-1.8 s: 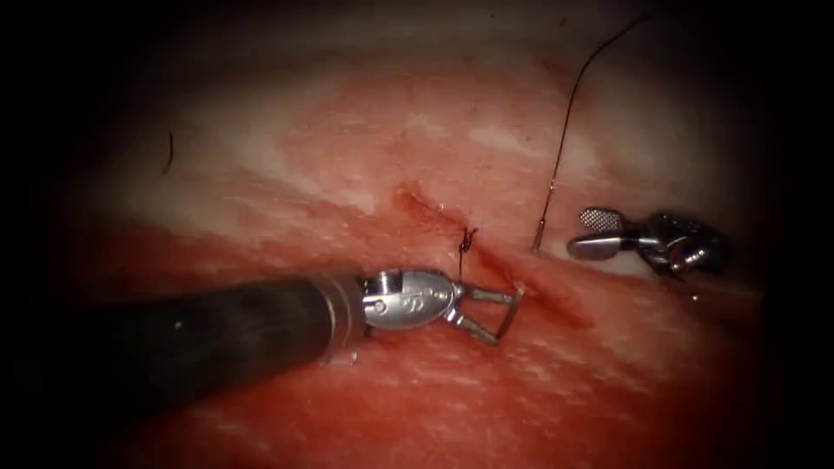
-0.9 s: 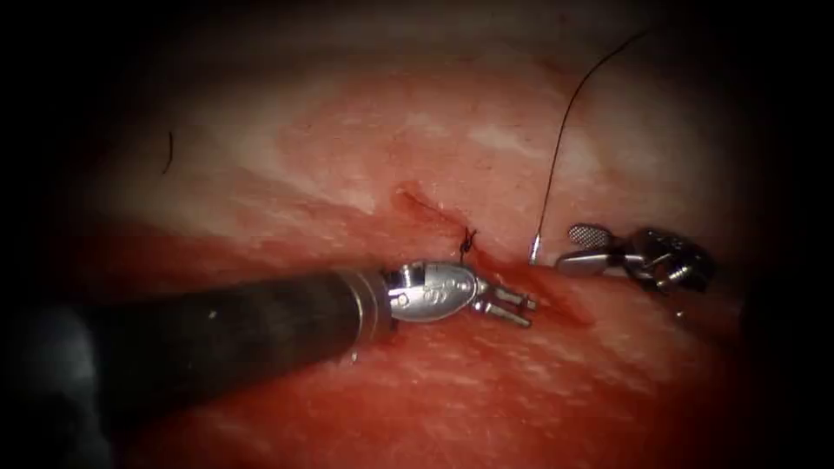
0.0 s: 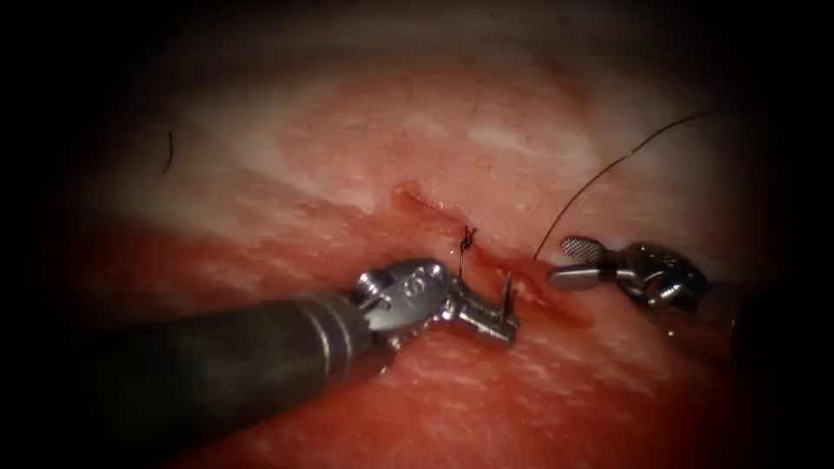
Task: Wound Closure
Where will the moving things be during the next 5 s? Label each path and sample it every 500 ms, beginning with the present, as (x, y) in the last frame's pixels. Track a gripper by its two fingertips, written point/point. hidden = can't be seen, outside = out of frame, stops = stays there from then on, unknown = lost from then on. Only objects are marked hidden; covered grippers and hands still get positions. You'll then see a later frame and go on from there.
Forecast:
curved metal suture needle: (507, 304) (515, 259) (526, 209) (533, 199) (541, 244) (550, 254) (544, 253) (551, 263) (554, 280) (546, 277) (554, 278)
black suture thread: (607, 169) (593, 145) (576, 138) (558, 152) (549, 158) (551, 159) (552, 159) (553, 160) (555, 162) (558, 156) (563, 154)
left gripper: (517, 327)/(513, 341) (525, 292)/(522, 310) (538, 248)/(534, 269) (544, 241)/(540, 261) (546, 291)/(542, 309) (558, 301)/(554, 320) (561, 305)/(556, 325) (551, 274)/(528, 348) (519, 268)/(502, 330) (492, 279)/(489, 294) (494, 275)/(490, 283)
right gripper: (560, 245)/(547, 278) (573, 246)/(556, 278) (585, 241)/(566, 270) (591, 232)/(573, 256) (573, 229)/(562, 247) (549, 231)/(539, 245) (533, 231)/(527, 241) (538, 235)/(534, 242) (544, 244)/(541, 251) (541, 235)/(537, 242) (550, 231)/(546, 239)

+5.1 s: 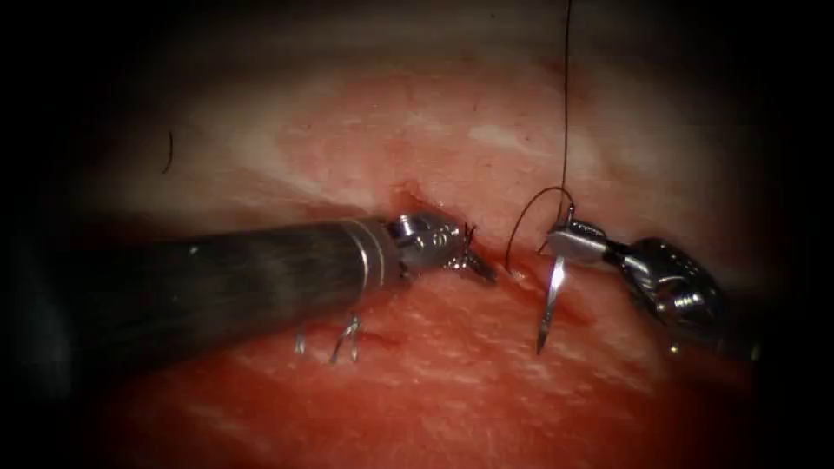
curved metal suture needle: (556, 279) (555, 279) (554, 279) (562, 275) (558, 261) (555, 248) (537, 257) (534, 263) (536, 259) (532, 261) (530, 253)
black suture thread: (564, 154) (561, 139) (558, 124) (543, 111) (537, 111) (540, 130) (450, 59) (364, 141) (361, 143) (341, 39) (485, 104)
left gripper: (495, 274)/(491, 281) (504, 276)/(500, 282) (513, 278)/(508, 283) (517, 276)/(512, 283) (511, 284)/(504, 289) (508, 290)/(502, 296) (500, 290)/(494, 297) (498, 319)/(490, 332) (498, 360)/(490, 373) (482, 361)/(474, 371) (477, 311)/(472, 320)
right gripper: (553, 231)/(549, 238) (554, 227)/(551, 236) (556, 224)/(553, 233) (567, 216)/(562, 227) (564, 201)/(558, 211) (569, 185)/(562, 194) (551, 193)/(543, 202) (543, 211)/(536, 220) (545, 207)/(537, 218) (538, 214)/(530, 224) (537, 206)/(529, 216)

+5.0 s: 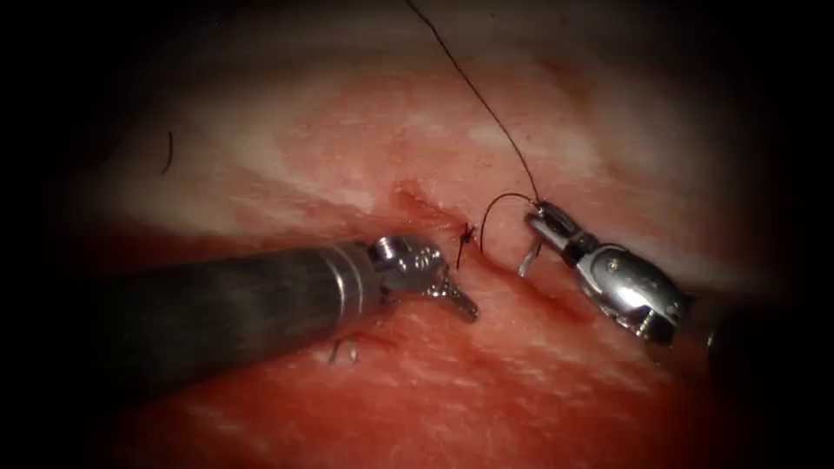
black suture thread: (485, 104) (476, 78) (495, 68) (505, 68) (513, 68) (521, 71) (535, 82) (539, 86) (541, 88) (539, 101) (541, 106)
left gripper: (477, 311)/(472, 320) (478, 328)/(473, 337) (478, 328)/(473, 337) (478, 325)/(473, 333) (478, 322)/(473, 330) (477, 322)/(472, 330) (477, 323)/(472, 331) stops
right gripper: (537, 206)/(529, 216) (543, 205)/(536, 215) (542, 199)/(533, 210) (540, 201)/(532, 212) (539, 202)/(531, 212) (543, 200)/(536, 210) (541, 199)/(533, 210) (535, 203)/(528, 213) (529, 208)/(522, 218) (544, 211)/(539, 220) (553, 205)/(547, 214)

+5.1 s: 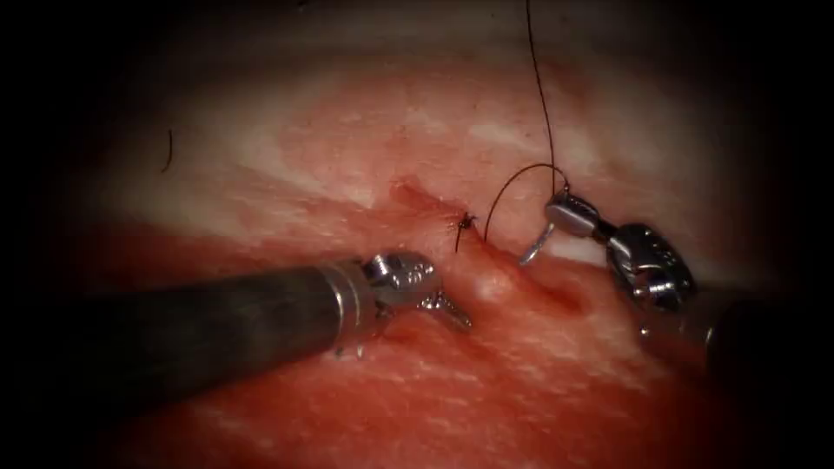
curved metal suture needle: (540, 244) (533, 245) (521, 251) (511, 251) (516, 252) (525, 253) (533, 254) stops
left gripper: (470, 322)/(465, 330) (470, 323)/(465, 331) (463, 324)/(457, 330) (450, 322)/(443, 328) (452, 323)/(446, 328) (459, 323)/(453, 330) (465, 324)/(460, 332) stops
right gripper: (554, 203)/(547, 212) (541, 210)/(536, 218) (526, 221)/(521, 228) (513, 233)/(509, 240) (525, 225)/(510, 242) (543, 212)/(514, 241) (562, 198)/(519, 240) (545, 186)/(505, 223) (547, 188)/(505, 224) (540, 196)/(509, 222) (529, 205)/(514, 218)

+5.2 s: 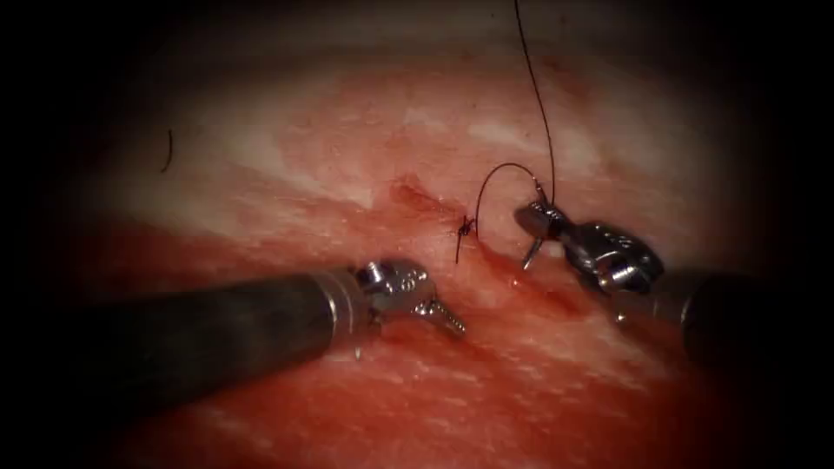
curved metal suture needle: (533, 253) (534, 250) (532, 250) (525, 261) (517, 271) (509, 273) (517, 267) (523, 265) (523, 266) (515, 273) (495, 285)
left gripper: (465, 327)/(460, 335) (468, 328)/(462, 336) (470, 330)/(465, 337) (470, 333)/(464, 340) (469, 333)/(464, 341) (467, 322)/(458, 332) (468, 293)/(450, 334) (480, 277)/(455, 332) (498, 279)/(477, 321) (509, 280)/(498, 304) (501, 274)/(494, 286)
right gripper: (525, 208)/(516, 216) (526, 212)/(519, 220) (521, 215)/(516, 221) (506, 235)/(501, 241) (498, 257)/(494, 264) (498, 247)/(494, 254) (533, 239)/(528, 254) (566, 245)/(562, 268) (575, 252)/(572, 277) (570, 261)/(566, 286) (570, 268)/(565, 295)

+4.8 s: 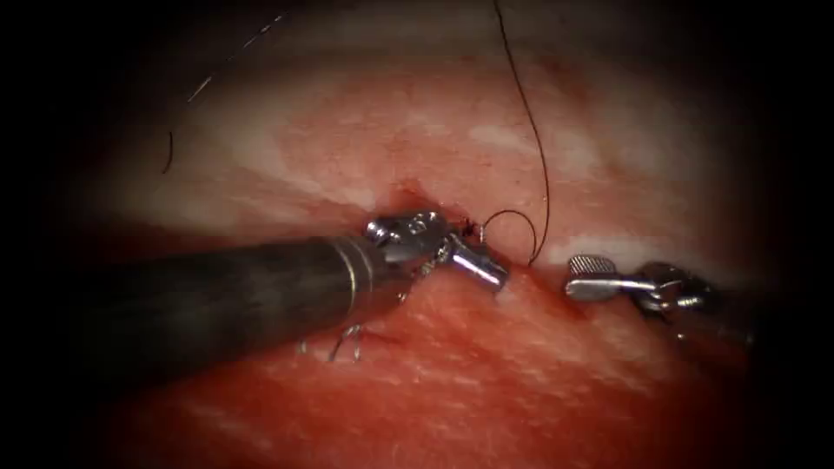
curved metal suture needle: (503, 281) (482, 289) (455, 292) (445, 296) (440, 299) (446, 290) (454, 278) (454, 273) (443, 277) (420, 264) (379, 223)
black suture thread: (529, 117) (541, 120) (541, 126) (489, 112) (425, 93) (472, 119) (548, 157) (590, 184) (582, 196) (554, 228) (540, 244)
left gripper: (507, 275)/(500, 288) (491, 272)/(485, 283) (465, 273)/(458, 286) (456, 276)/(446, 291) (451, 278)/(438, 296) (452, 275)/(440, 294) (454, 270)/(443, 290) (451, 270)/(441, 291) (438, 276)/(431, 299) (409, 267)/(404, 289) (370, 226)/(366, 248)
right gripper: (569, 264)/(566, 289) (571, 274)/(564, 304) (513, 296)/(507, 347) (493, 292)/(484, 344) (482, 280)/(469, 330) (483, 277)/(468, 326) (488, 276)/(469, 325) (493, 279)/(476, 318) (497, 289)/(490, 303) (473, 353)/(468, 361) (486, 327)/(473, 381)

